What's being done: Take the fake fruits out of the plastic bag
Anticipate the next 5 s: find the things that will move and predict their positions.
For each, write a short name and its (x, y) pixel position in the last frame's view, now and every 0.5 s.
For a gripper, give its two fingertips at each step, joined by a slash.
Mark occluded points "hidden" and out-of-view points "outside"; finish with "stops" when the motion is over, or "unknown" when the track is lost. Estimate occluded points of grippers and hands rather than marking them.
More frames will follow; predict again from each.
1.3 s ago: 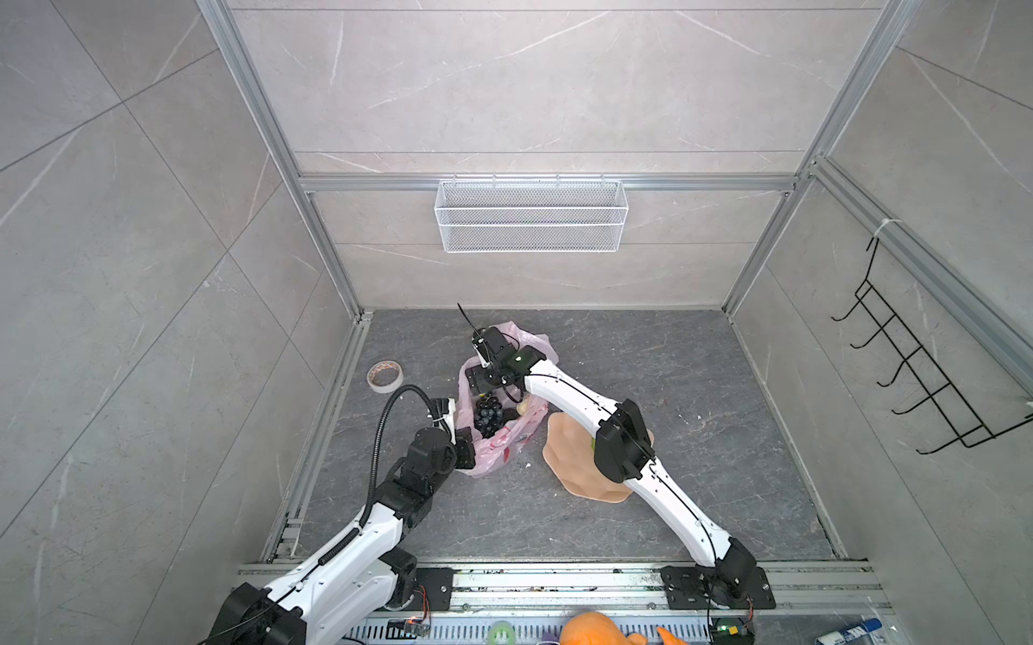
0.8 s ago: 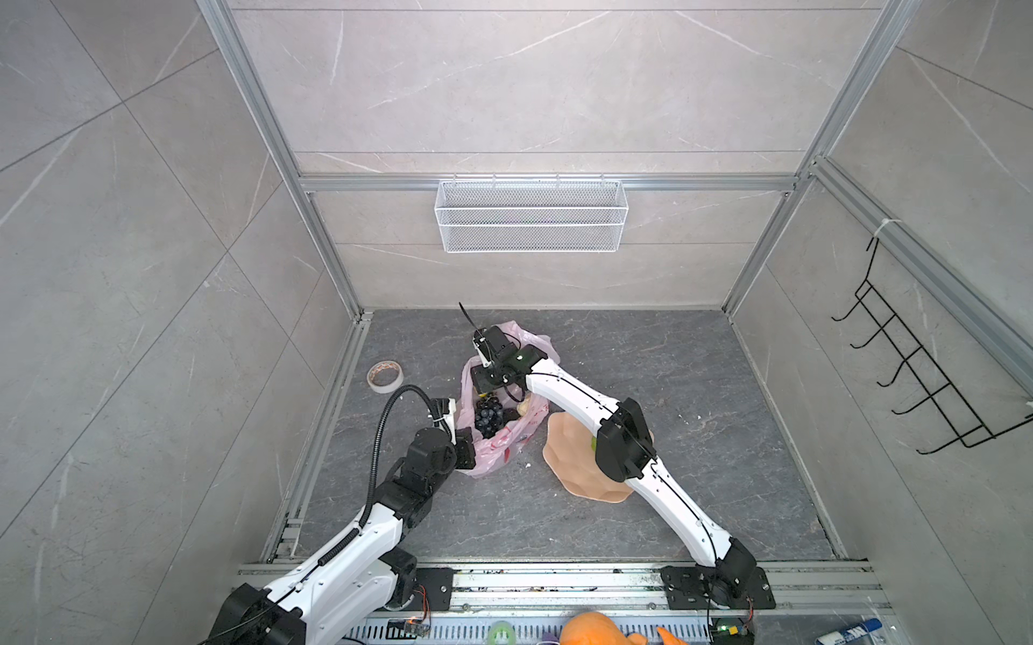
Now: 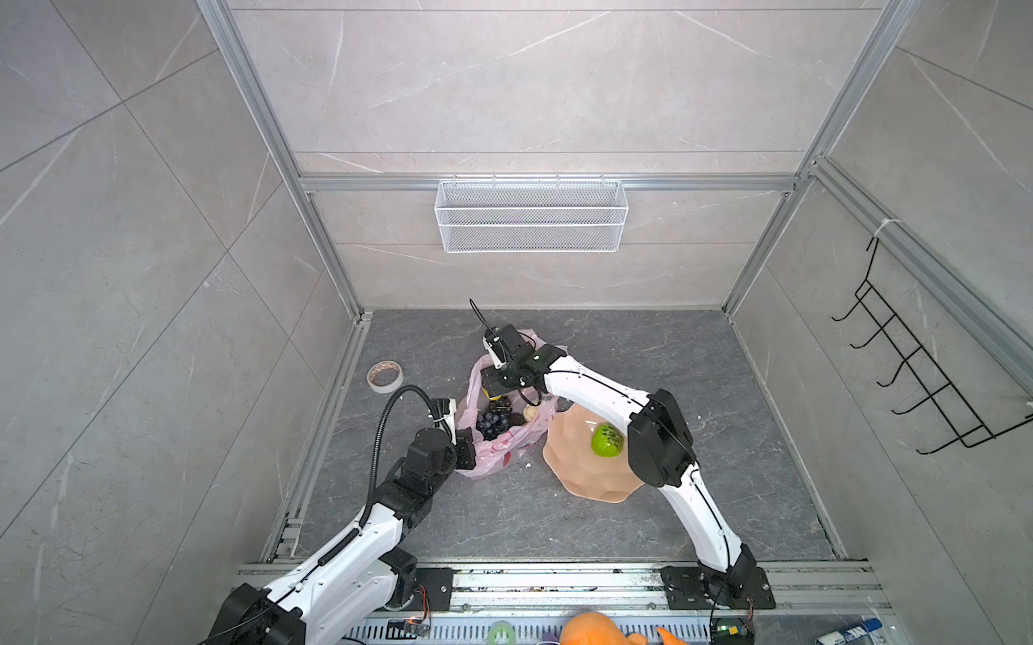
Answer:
pink plastic bag: (508, 403) (510, 404) (511, 404) (512, 405) (512, 405) (513, 405) (513, 405) (511, 405) (501, 404) (480, 408) (473, 429)
yellow lemon: (496, 392) (512, 396) (529, 401) (545, 408) (557, 422) (569, 436) (576, 446) (577, 447) (578, 447) (579, 447) hidden
dark avocado: (515, 419) (515, 420) (515, 420) (515, 421) (515, 421) (515, 421) (515, 421) (515, 422) (515, 422) hidden (478, 443)
dark grape bunch: (494, 419) (494, 419) (495, 419) (496, 419) (496, 419) (496, 419) (496, 419) (496, 419) (484, 419) (459, 420) (462, 421)
left gripper: (468, 445)/(471, 450) (468, 445)/(471, 450) (468, 445)/(471, 450) (468, 445)/(471, 450) (468, 445)/(471, 450) (468, 445)/(471, 450) (468, 445)/(471, 450) (469, 443)/(472, 448) (455, 432)/(459, 437) (424, 426)/(428, 431) (430, 447)/(433, 452)
right gripper: (489, 397)/(505, 381) (507, 404)/(521, 385) (526, 412)/(537, 390) (543, 420)/(553, 396) (552, 433)/(564, 410) (561, 446)/(574, 424) (566, 453)/(581, 430) (553, 442)/(566, 416) (517, 432)/(524, 404) (484, 447)/(491, 419) (489, 478)/(489, 450)

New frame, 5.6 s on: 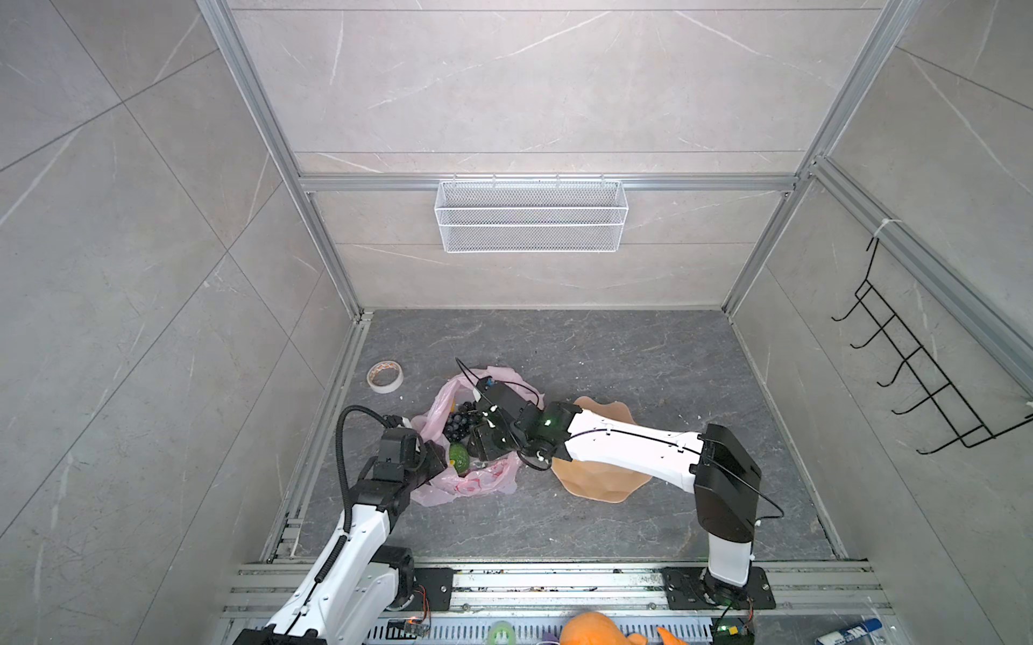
beige fruit: hidden hidden hidden (502, 423) (501, 425) (499, 427) hidden (555, 416) hidden hidden hidden
right gripper: (475, 456)/(483, 429) (480, 443)/(495, 422) (484, 429)/(507, 415) (488, 422)/(515, 412) (489, 425)/(514, 415) (489, 428)/(511, 417) (506, 424)/(525, 410) (555, 433)/(571, 413) (578, 443)/(598, 426) stops

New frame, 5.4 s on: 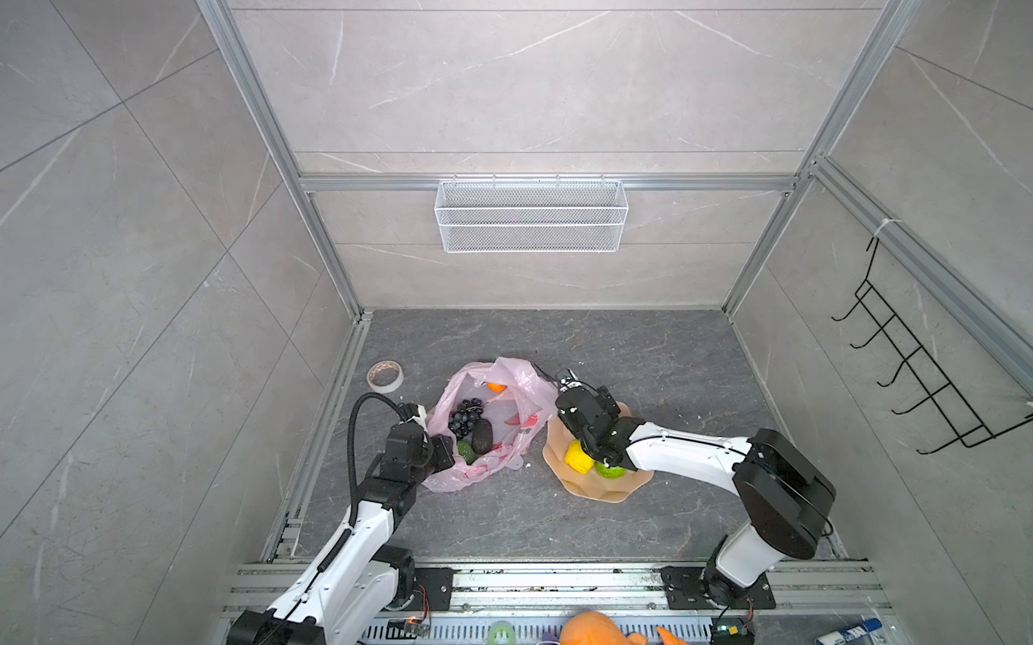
dark avocado: (483, 435) (483, 435) (483, 435) hidden hidden hidden hidden hidden (570, 422) stops
right gripper: (584, 442)/(605, 426) (555, 434)/(577, 413) (508, 442)/(522, 416) (472, 450)/(489, 428) (472, 448)/(491, 430) (476, 448)/(491, 429) (506, 444)/(519, 423) (535, 440)/(547, 417) (565, 435)/(575, 411) stops

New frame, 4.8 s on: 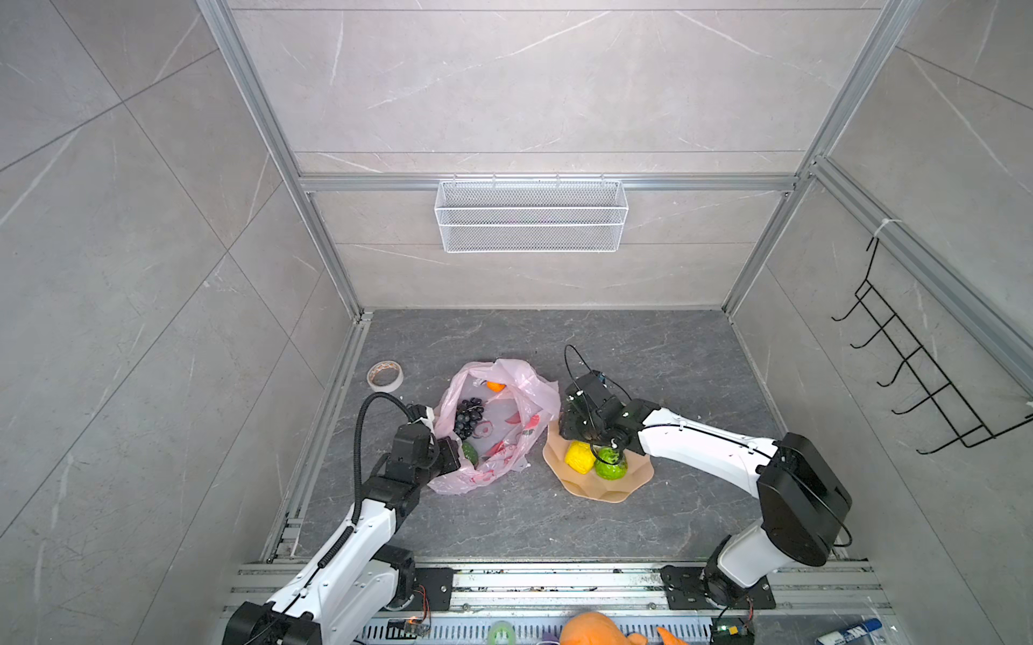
dark green lime: (470, 453) (470, 453) (470, 453) (467, 454) (464, 454) hidden hidden hidden hidden (581, 411) (615, 412)
right gripper: (565, 437)/(576, 414) (560, 443)/(575, 416) (537, 440)/(546, 413) (500, 450)/(506, 424) (480, 466)/(485, 439) (472, 469)/(474, 442) (461, 467)/(463, 441) (463, 465)/(466, 444) (491, 455)/(495, 434) (551, 435)/(558, 413) (611, 426)/(621, 403)

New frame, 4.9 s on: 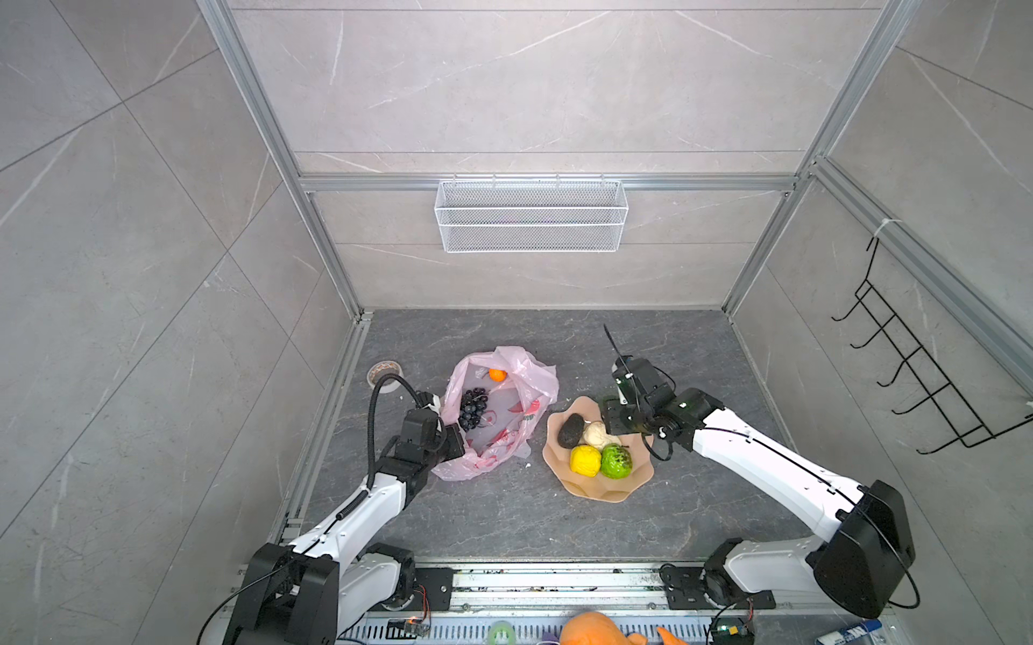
dark green lime: (612, 410) (628, 419) (625, 426) (626, 429) (628, 432) hidden hidden hidden hidden (628, 432) hidden
right gripper: (609, 424)/(618, 402) (623, 432)/(633, 410) (618, 435)/(631, 414) (616, 437)/(632, 414) (595, 431)/(612, 408) (512, 425)/(521, 398) (498, 411)/(512, 390) (483, 398)/(503, 382) (474, 389)/(496, 376) stops

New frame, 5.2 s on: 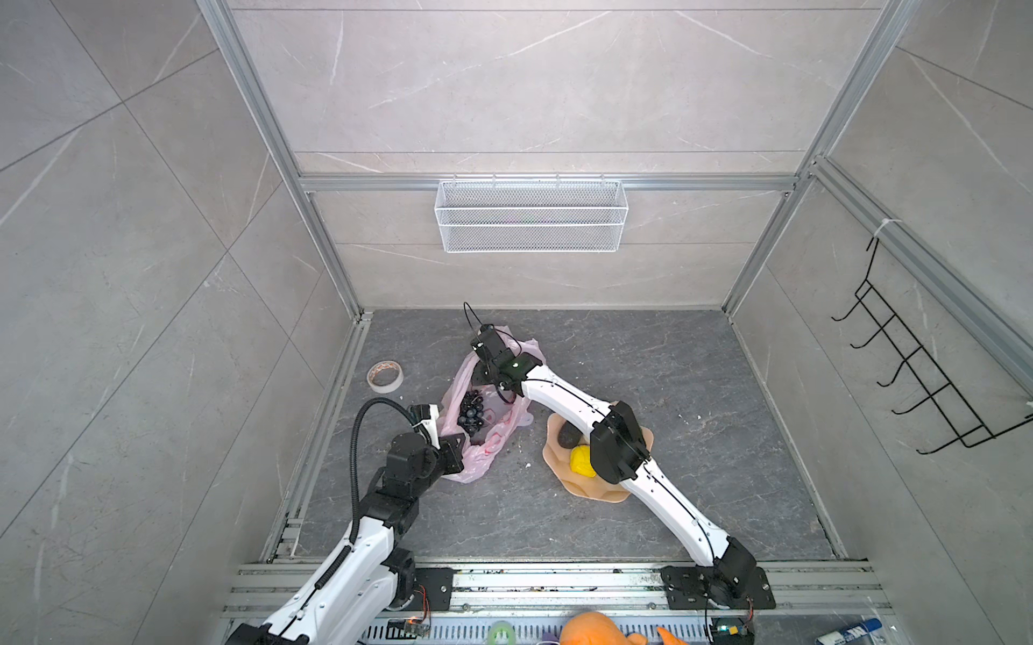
small orange: hidden hidden (486, 387) hidden hidden hidden (540, 403) hidden hidden hidden hidden
right gripper: (475, 381)/(497, 369) (476, 389)/(499, 377) (473, 386)/(497, 377) (475, 393)/(496, 384) (482, 394)/(496, 384) (496, 394)/(506, 382) (539, 412)/(546, 396) (563, 438)/(571, 423) (561, 460)/(570, 445) (558, 468)/(569, 451) (557, 469)/(570, 448)

